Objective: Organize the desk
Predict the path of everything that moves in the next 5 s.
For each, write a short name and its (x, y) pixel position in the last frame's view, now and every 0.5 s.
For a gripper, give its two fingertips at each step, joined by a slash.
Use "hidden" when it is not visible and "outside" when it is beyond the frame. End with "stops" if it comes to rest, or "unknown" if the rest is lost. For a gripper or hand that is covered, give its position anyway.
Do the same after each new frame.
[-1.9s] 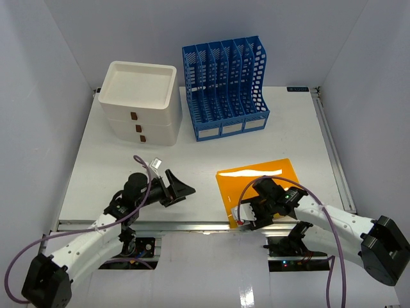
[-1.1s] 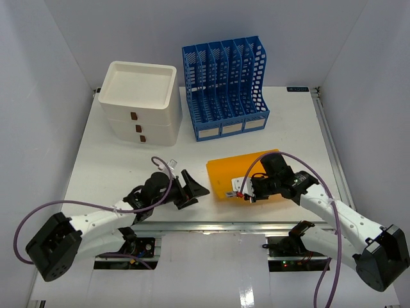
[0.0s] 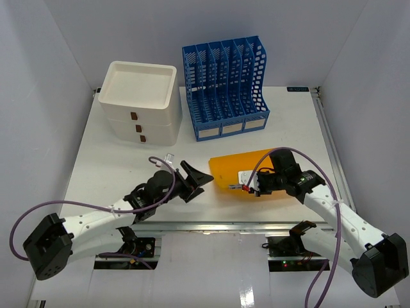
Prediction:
orange folder: (249, 172) (249, 173) (254, 171) (259, 169) (264, 166) (266, 164) (265, 161) (264, 150) (273, 140) (270, 142) (262, 134)
robot's left gripper: (203, 189)/(213, 177) (221, 187)/(231, 174) (232, 173)/(232, 173) (235, 169)/(235, 169) (243, 159)/(243, 159) (246, 154)/(246, 154) (245, 153)/(245, 153) (245, 143)/(245, 143) (254, 134)/(254, 134) (247, 138)/(257, 126) (223, 102)/(240, 94)
robot's right gripper: (246, 189)/(246, 185) (246, 190)/(246, 186) (248, 190)/(248, 186) (248, 195)/(247, 176) (251, 182)/(254, 162) (254, 180)/(257, 160) (249, 183)/(252, 158) (251, 178)/(258, 154) (262, 155)/(267, 147) (263, 152)/(264, 150) (256, 133)/(258, 130)

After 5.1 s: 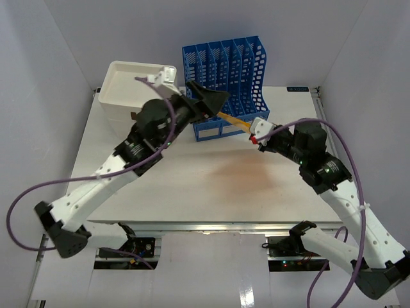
orange folder: (261, 133) (247, 80) (253, 40) (251, 40) (247, 53) (243, 62) (242, 63) (240, 77) (237, 82) stops
robot's left gripper: (212, 100)/(228, 93) (171, 151)/(187, 152) (166, 167)/(181, 168) (166, 169)/(180, 170) (167, 170)/(181, 171) (168, 172)/(183, 172) (168, 173)/(183, 173) (168, 172)/(183, 173) (168, 169)/(184, 167) (182, 159)/(201, 162) (180, 164)/(195, 172)
robot's right gripper: (255, 129)/(257, 126) (249, 78)/(252, 75) (266, 35)/(269, 33) (259, 34)/(262, 32) (251, 50)/(253, 49) (246, 60)/(248, 59) (244, 63)/(246, 61) (237, 87)/(247, 80) (244, 89)/(261, 77) (255, 158)/(269, 144) (264, 166)/(281, 156)

